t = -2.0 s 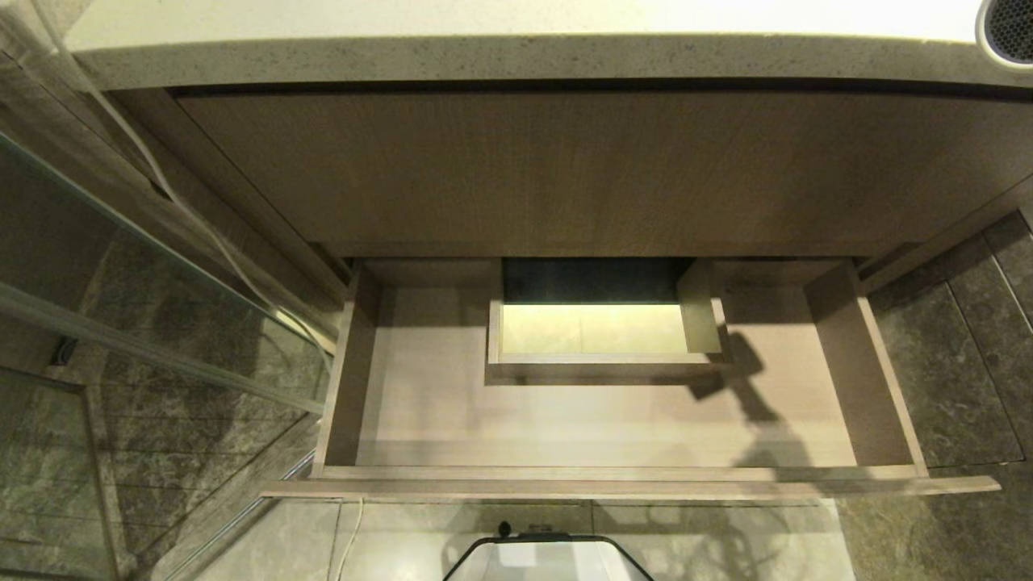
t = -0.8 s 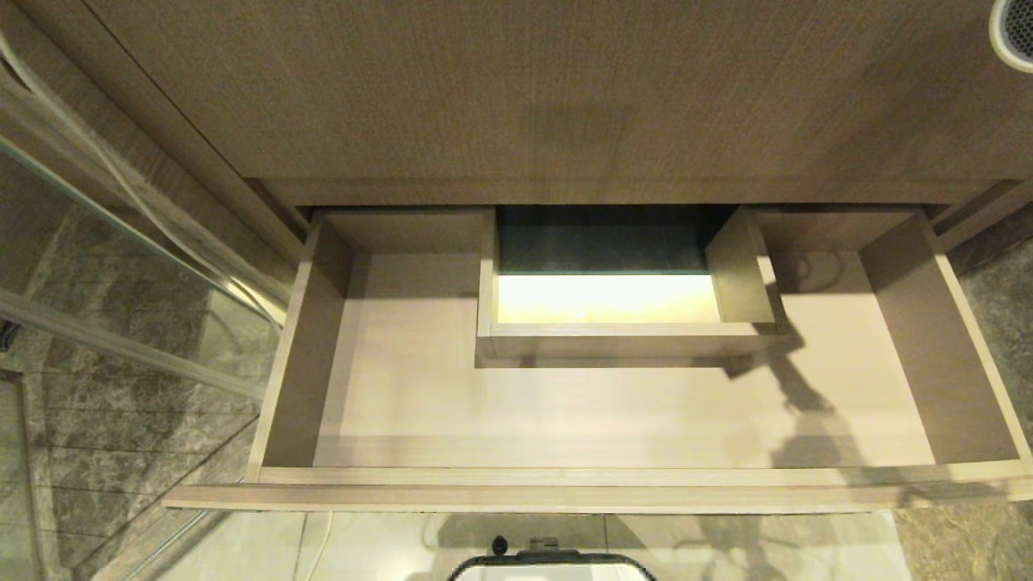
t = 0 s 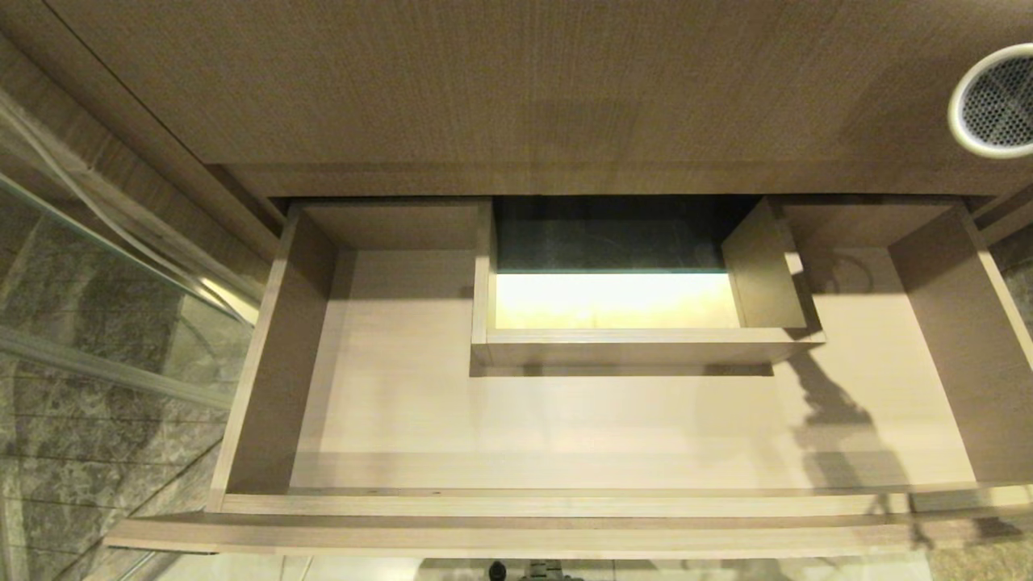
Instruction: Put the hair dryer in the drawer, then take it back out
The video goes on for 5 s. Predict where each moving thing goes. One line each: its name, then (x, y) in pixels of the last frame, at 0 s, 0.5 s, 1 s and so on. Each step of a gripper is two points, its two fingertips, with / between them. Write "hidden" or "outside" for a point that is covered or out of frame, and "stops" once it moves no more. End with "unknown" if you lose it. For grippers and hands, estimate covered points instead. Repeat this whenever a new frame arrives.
white hair dryer: (1020, 110) (996, 227) (972, 290) (957, 295) (936, 306) (927, 278) (901, 272) (887, 282) (876, 295) (864, 307) (863, 308)
robot's right gripper: outside outside outside outside (1024, 327)/outside (991, 290)/outside (940, 250)/(974, 241) (899, 279)/(918, 275) (873, 325)/(887, 322) (865, 313)/(913, 303) (926, 312)/(968, 303)

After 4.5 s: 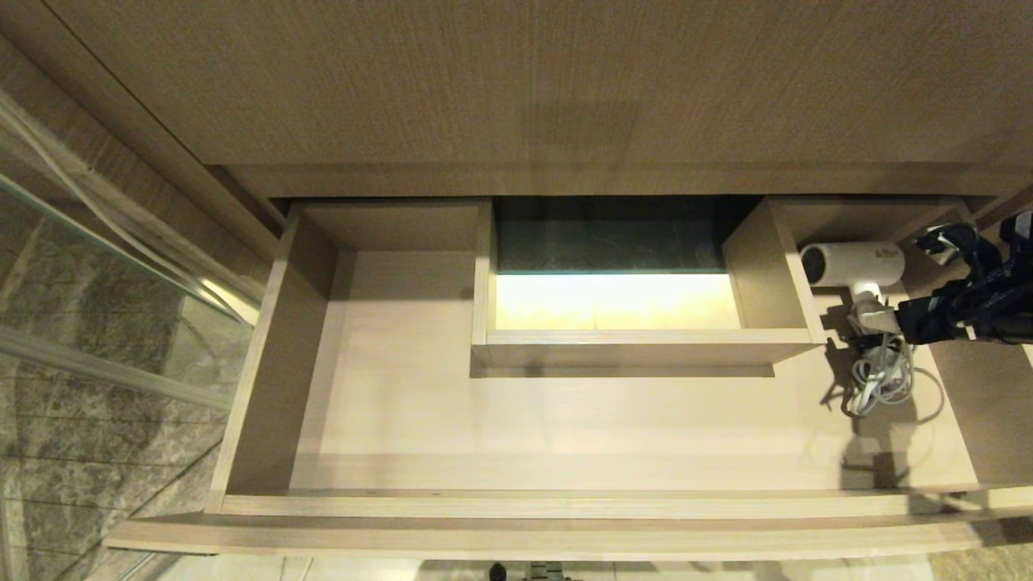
white hair dryer: (863, 308) (863, 308) (863, 308) (863, 308) (863, 308) (862, 306) (855, 292) (836, 245) (818, 200) stops
light wooden drawer: (623, 378) (623, 378) (623, 378) (623, 378) (623, 378) (623, 376) (623, 360) (621, 313) (620, 270) stops
robot's right gripper: (866, 312)/(916, 302) (931, 313)/(971, 306) (1027, 365)/(1030, 364) outside outside outside outside (1013, 374)/(1015, 374) (1009, 263)/(1012, 262) (1001, 277)/(1003, 277) (997, 317)/(999, 317)

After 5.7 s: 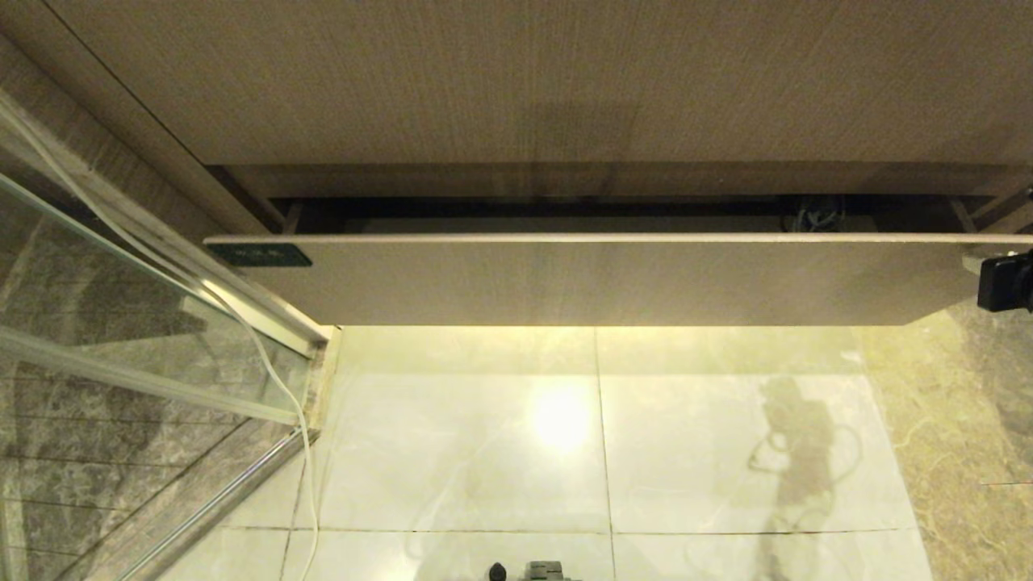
light wooden drawer: (617, 242) (613, 219) stops
robot's right gripper: (968, 251)/(970, 251) (940, 273)/(942, 273) (923, 354)/(925, 353) (955, 418)/(957, 416) (905, 356)/(905, 353) (761, 298)/(761, 295) (722, 269)/(726, 213) (722, 250)/(731, 170) (734, 218)/(744, 120) (743, 265)/(734, 166) (721, 270)/(720, 175)

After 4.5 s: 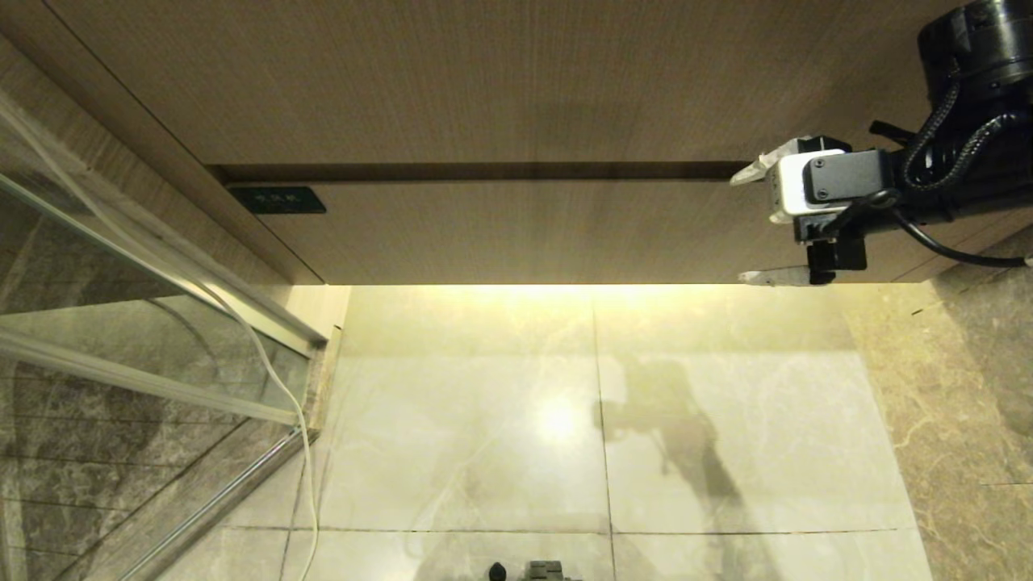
robot's right gripper: (742, 265)/(733, 167) (720, 271)/(719, 176) (690, 249)/(699, 157) (680, 244)/(692, 155) (667, 238)/(683, 154) (666, 263)/(678, 184) (670, 293)/(677, 215) (676, 288)/(686, 210) (710, 294)/(721, 206) (712, 281)/(730, 185) (691, 259)/(715, 165)

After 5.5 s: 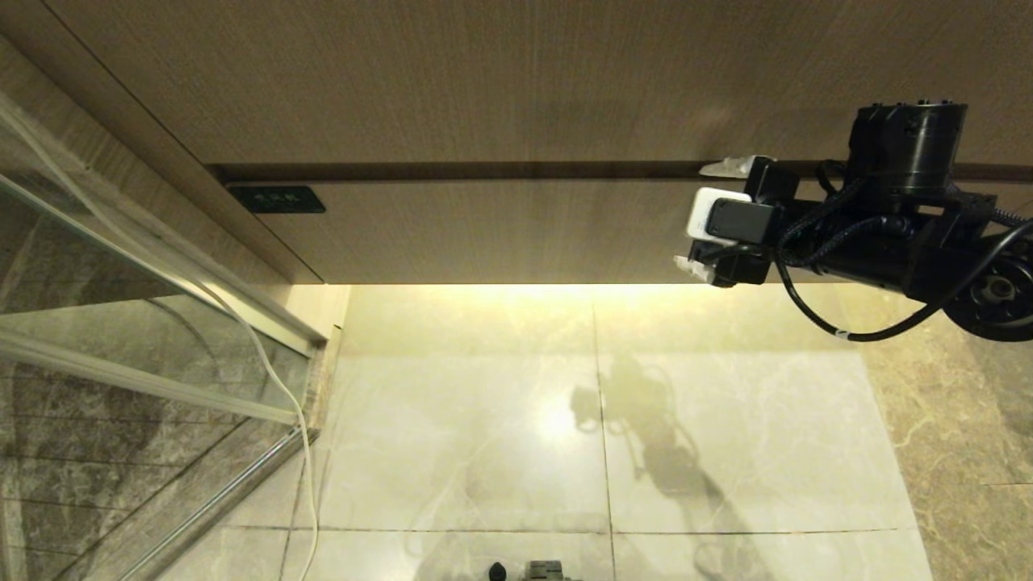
white hair dryer: hidden hidden hidden hidden hidden hidden (812, 194) (826, 218) (845, 262) (860, 301) (865, 308)
light wooden drawer: (613, 216) (613, 216) (613, 216) (613, 219) (613, 223) (616, 237) (618, 256) (620, 284) (622, 327) (623, 368) (623, 379)
robot's right gripper: (677, 246)/(703, 156) (672, 243)/(699, 154) (671, 241)/(695, 156) (669, 244)/(690, 163) (678, 271)/(691, 193) (696, 306)/(703, 226) (719, 338)/(721, 257) (776, 408)/(767, 315) (844, 461)/(832, 349) (927, 464)/(939, 341) (971, 425)/(1011, 315)

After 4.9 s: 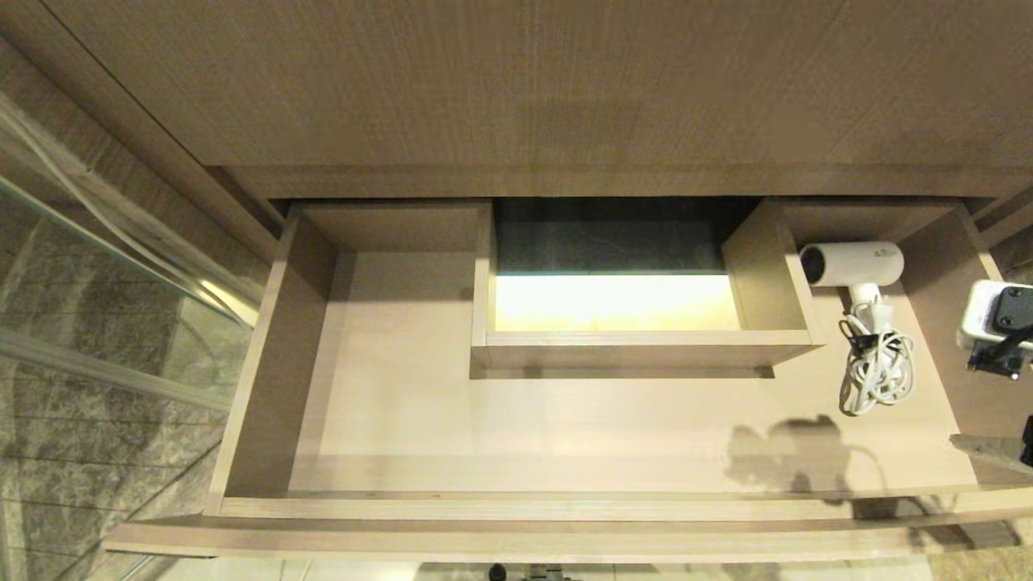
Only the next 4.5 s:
robot's right gripper: (961, 437)/(993, 323) (992, 389)/outside outside (991, 312)/outside (993, 283)/outside (978, 275)/(980, 274) (931, 287)/(934, 286) (935, 281)/(937, 280) (920, 273)/(951, 267) (861, 271)/(919, 265)

